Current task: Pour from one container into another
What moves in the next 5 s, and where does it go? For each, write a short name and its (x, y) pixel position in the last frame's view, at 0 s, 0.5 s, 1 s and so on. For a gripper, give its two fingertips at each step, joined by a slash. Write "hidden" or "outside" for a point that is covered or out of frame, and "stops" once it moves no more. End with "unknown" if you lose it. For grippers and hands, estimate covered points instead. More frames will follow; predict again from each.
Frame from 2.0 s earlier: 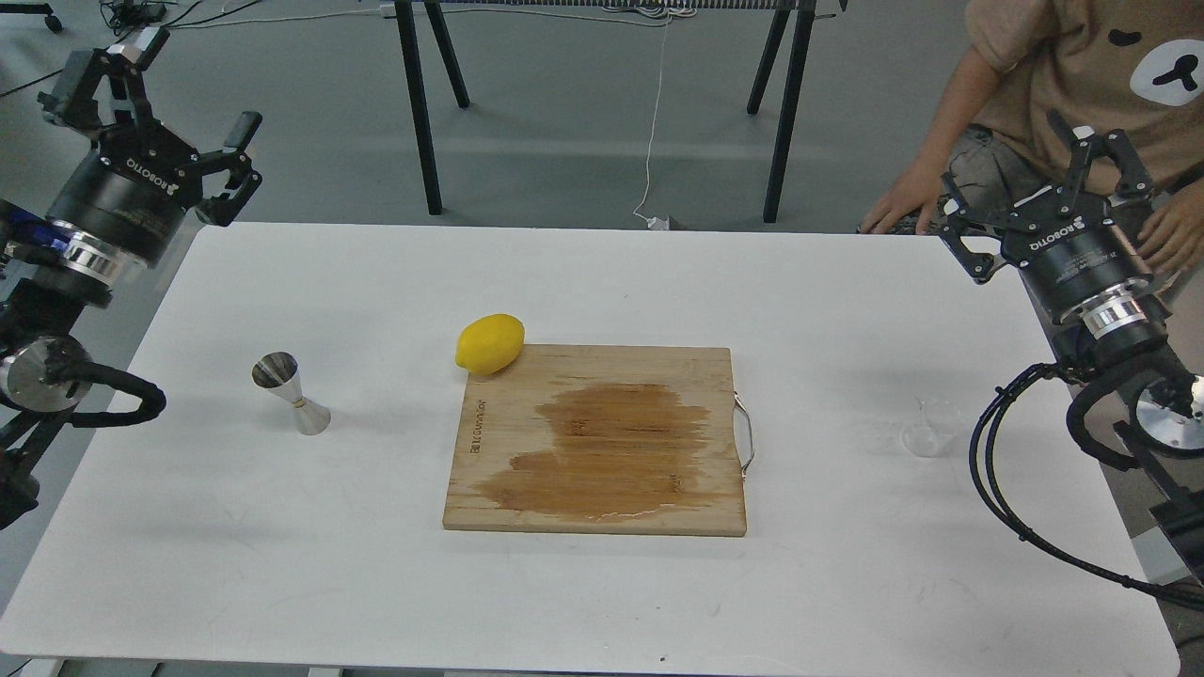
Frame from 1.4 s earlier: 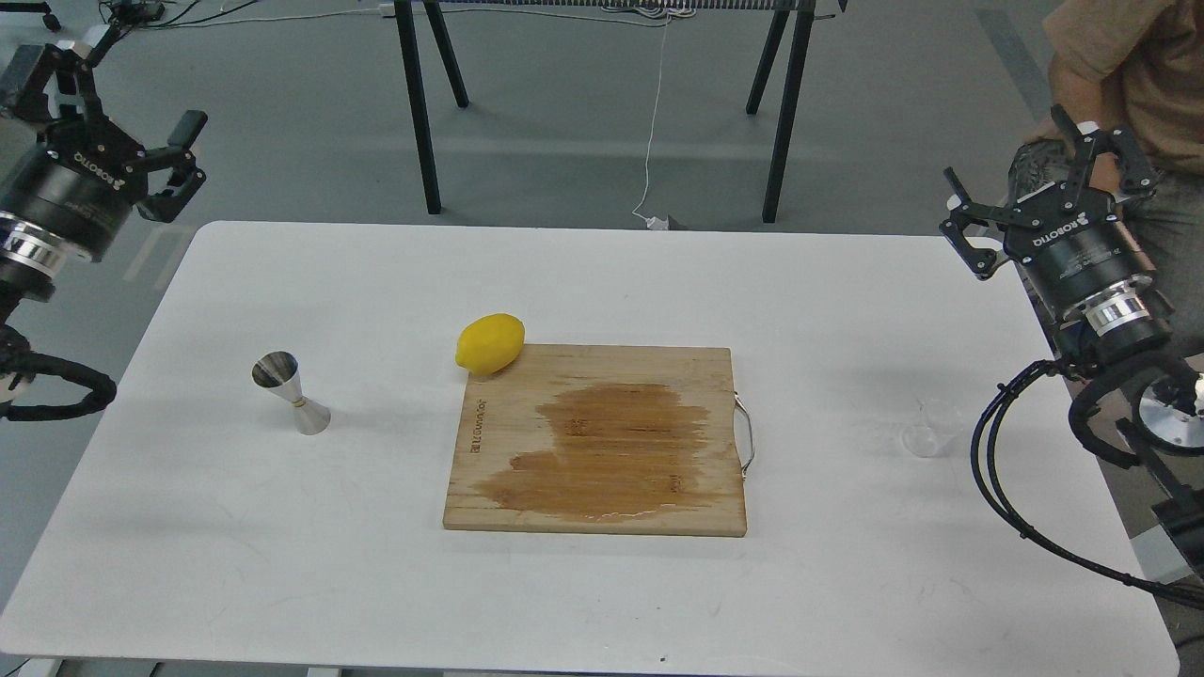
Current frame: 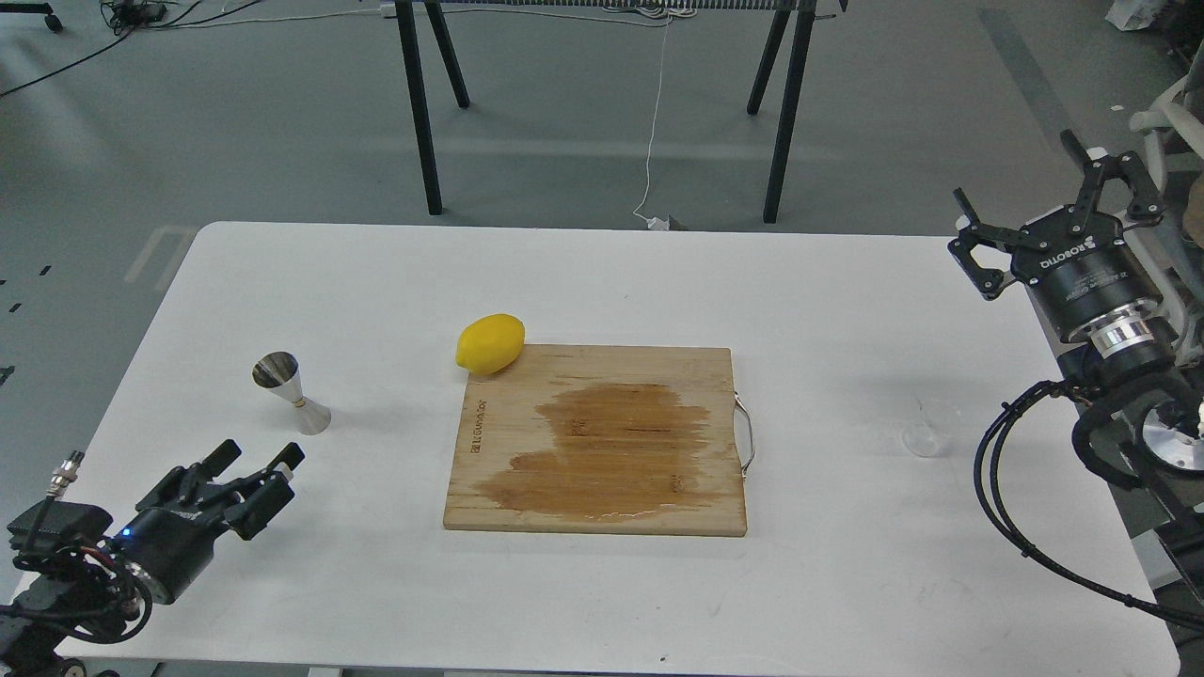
steel jigger: (292, 393) (292, 393) (292, 393) (292, 393) (292, 393) (304, 349) (416, 200) (635, 283) (658, 395) (629, 417) (630, 422)
robot's left gripper: (259, 472)/(196, 474) (298, 445)/(236, 447) (304, 422)/(242, 425) (320, 411)/(262, 414) (298, 406)/(273, 408) (288, 388)/(287, 388) (415, 182)/(413, 181) (656, 273)/(654, 271) (661, 398)/(658, 396) (636, 418)/(630, 411) (642, 426)/(623, 405)
robot's right gripper: (1023, 135)/(928, 187) (1026, 133)/(931, 185) (1028, 131)/(933, 184) (1033, 131)/(937, 184) (1035, 133)/(938, 185) (1037, 139)/(940, 190) (1044, 136)/(947, 187) (1047, 139)/(950, 189) (1054, 157)/(958, 207) stops

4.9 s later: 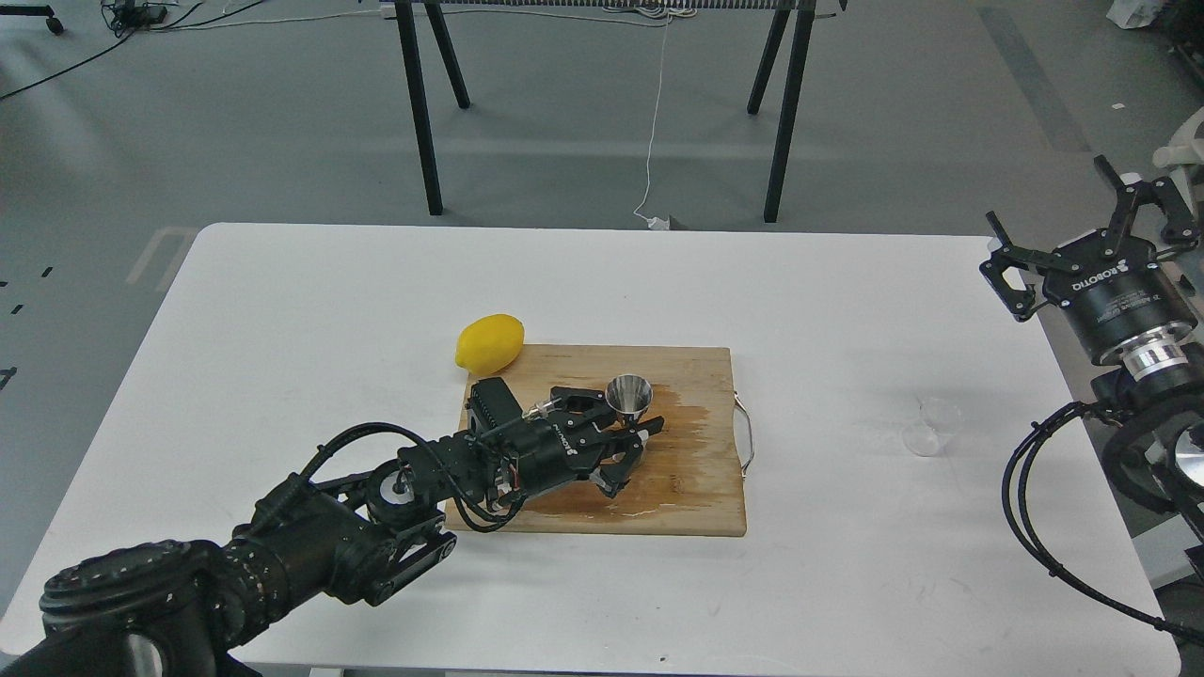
robot's left gripper: (641, 425)/(624, 406) (647, 450)/(603, 400) (606, 455)/(561, 407) (540, 423)/(492, 382) (329, 217)/(285, 238) (224, 104)/(249, 173) (190, 136)/(231, 206) (219, 165)/(258, 233) (231, 173)/(269, 241) (233, 180)/(270, 247) (234, 189)/(270, 255)
robot's right gripper: (1057, 160)/(960, 210) (1059, 158)/(963, 208) (1057, 160)/(961, 210) (1052, 161)/(957, 210) (1047, 157)/(952, 206) (1036, 154)/(943, 205) (1003, 166)/(918, 192) (1064, 359)/(983, 374) (1024, 456)/(950, 466) (963, 445)/(894, 455) (936, 428)/(868, 439)

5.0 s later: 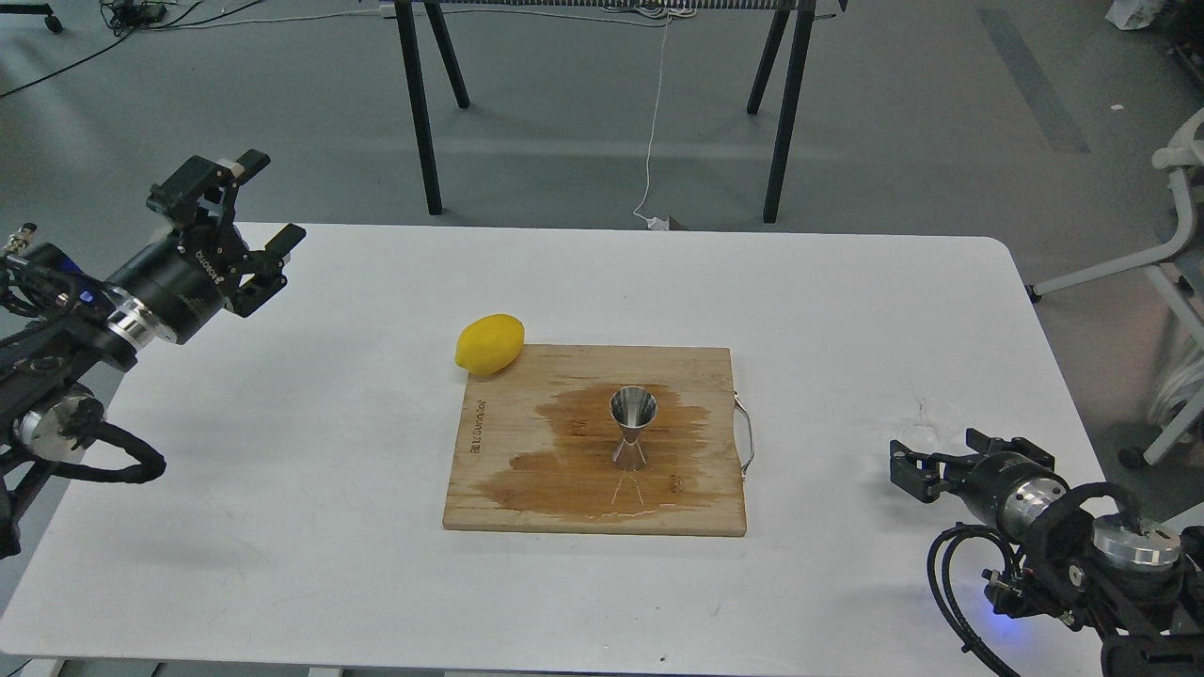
small clear glass beaker: (929, 427) (929, 427) (929, 427) (928, 422) (924, 410) (825, 268) (688, 249) (641, 324) (636, 359) (635, 349) (631, 340)
robot's left gripper: (234, 190)/(270, 256) (234, 193)/(270, 259) (234, 198)/(270, 264) (235, 198)/(270, 264) (235, 198)/(271, 264) (247, 201)/(283, 266) stops
robot's right gripper: (936, 427)/(869, 438) (940, 405)/(875, 414) (931, 403)/(878, 411) (913, 409)/(878, 415) (906, 401)/(879, 406) (808, 238)/(782, 255) (639, 236)/(629, 268) (595, 317)/(600, 350) (597, 343)/(612, 368) (591, 337)/(609, 357) (590, 340)/(611, 356)

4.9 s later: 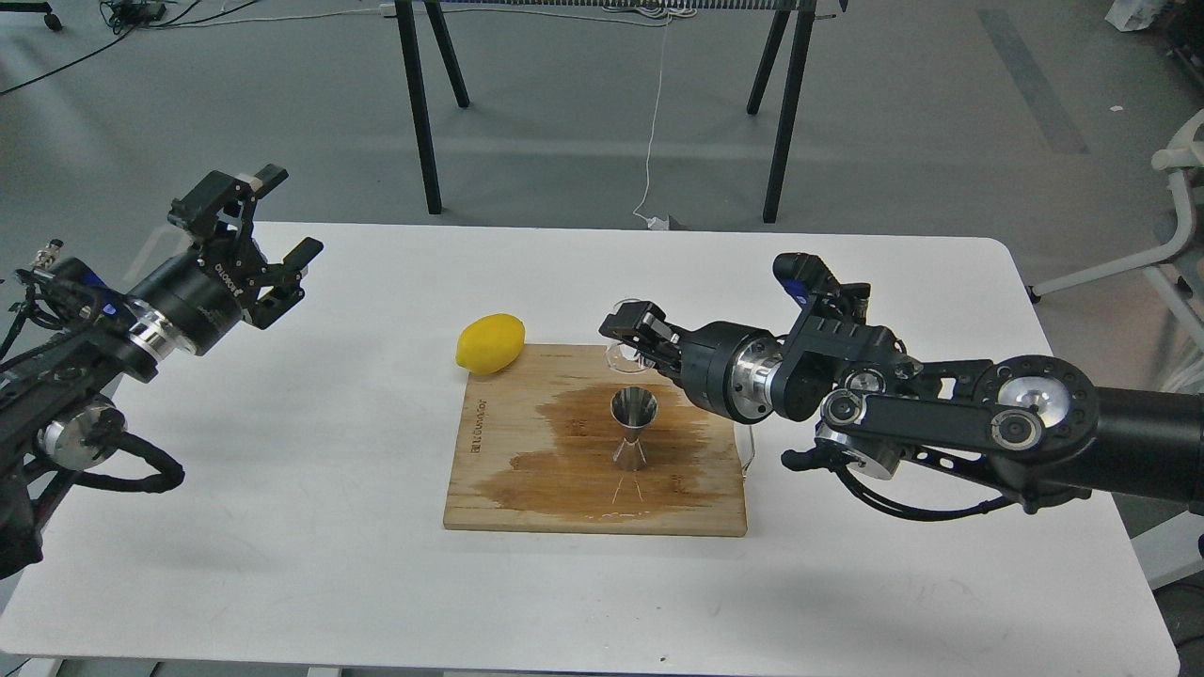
small clear glass beaker: (632, 338) (626, 346) (629, 330) (631, 314) (690, 285) (920, 313) (978, 398) (944, 428) (933, 423) stops
robot's right gripper: (590, 338)/(610, 355) (588, 352)/(610, 365) (585, 364)/(608, 371) (578, 363)/(601, 366) (647, 223)/(644, 255) (922, 277)/(896, 283) (957, 383)/(932, 385) (928, 413)/(902, 415) (922, 406)/(881, 411) (935, 409)/(872, 416) (900, 405)/(900, 405)

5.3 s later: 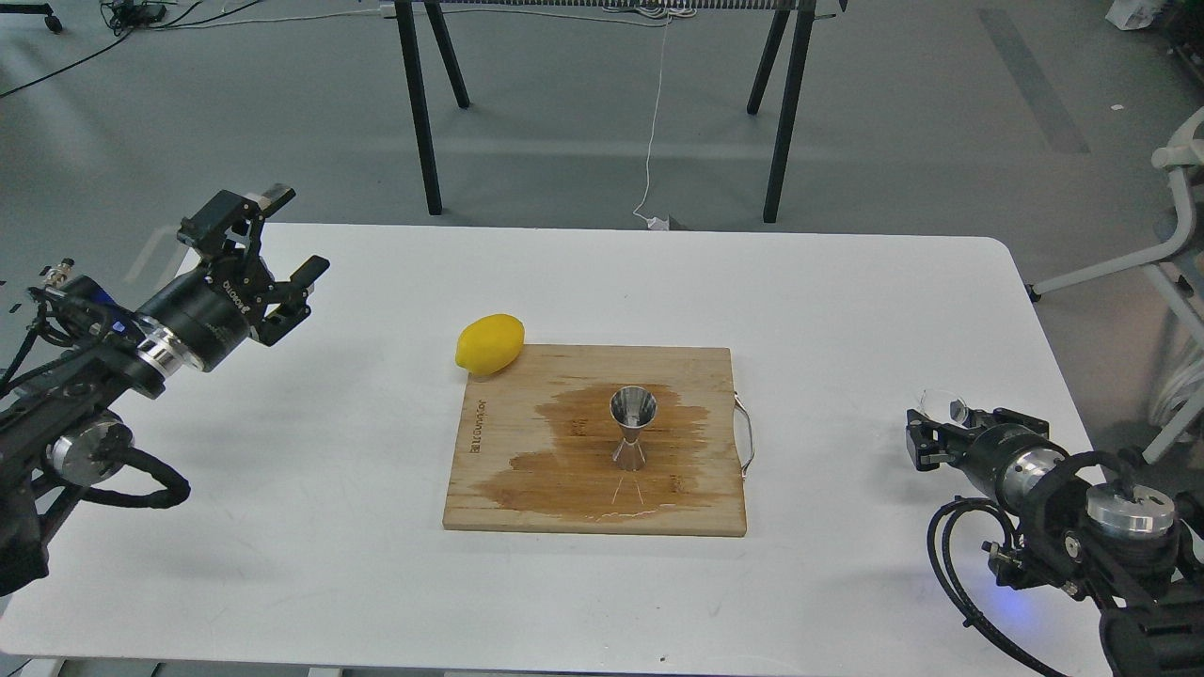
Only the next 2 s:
robot's right gripper: (918, 402)/(887, 408) (937, 403)/(877, 414) (945, 404)/(875, 417) (941, 404)/(875, 417) (934, 384)/(866, 398)

